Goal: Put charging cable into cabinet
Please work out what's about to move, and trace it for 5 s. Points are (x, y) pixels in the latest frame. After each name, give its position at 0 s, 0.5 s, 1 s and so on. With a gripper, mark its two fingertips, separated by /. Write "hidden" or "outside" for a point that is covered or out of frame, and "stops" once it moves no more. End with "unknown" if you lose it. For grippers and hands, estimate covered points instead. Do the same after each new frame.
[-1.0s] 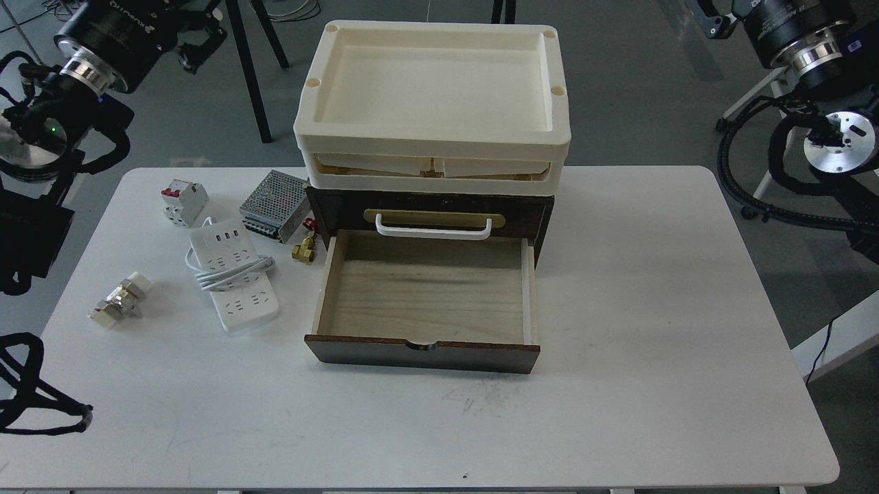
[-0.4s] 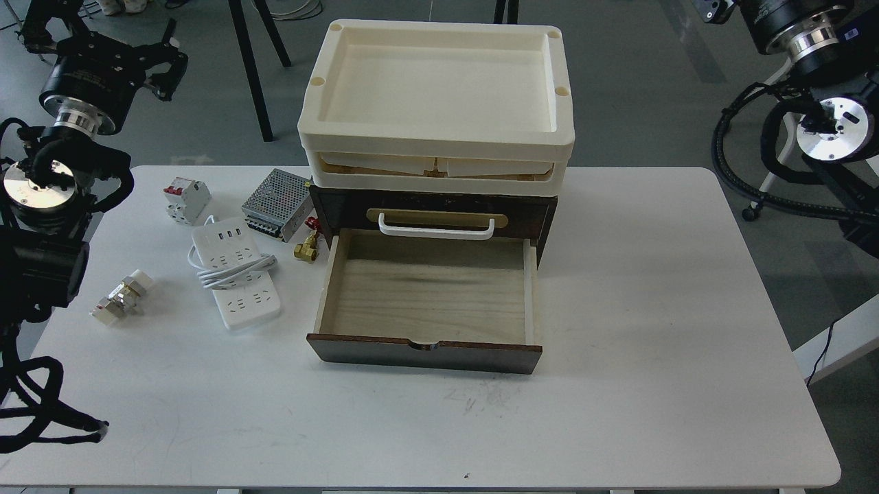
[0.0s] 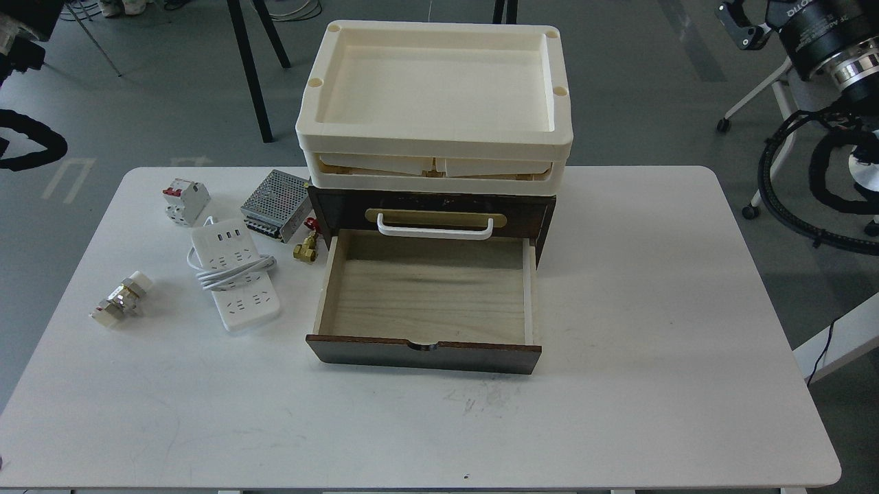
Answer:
white power strip with coiled cable: (233, 273) (233, 273) (233, 273) (233, 273) (234, 273) (235, 273) (237, 273) (215, 237) (309, 255) (430, 279) (417, 279)
robot's left gripper: outside (281, 108)/(247, 109) (238, 241)/(196, 203) (263, 270)/(227, 235) (262, 276)/(234, 249) (251, 272)/(232, 253) (249, 267)/(249, 267) (213, 218)/(213, 218) (296, 224)/(296, 224) (414, 255)/(414, 255) (406, 256)/(406, 256)
robot's right gripper: outside outside/(807, 0) outside/(808, 34) outside/(815, 40) outside/(814, 46) outside/(810, 62) outside/(808, 62) (873, 7)/(807, 69) (877, 13)/(812, 74) (874, 26)/(810, 85) (873, 33)/(808, 91)

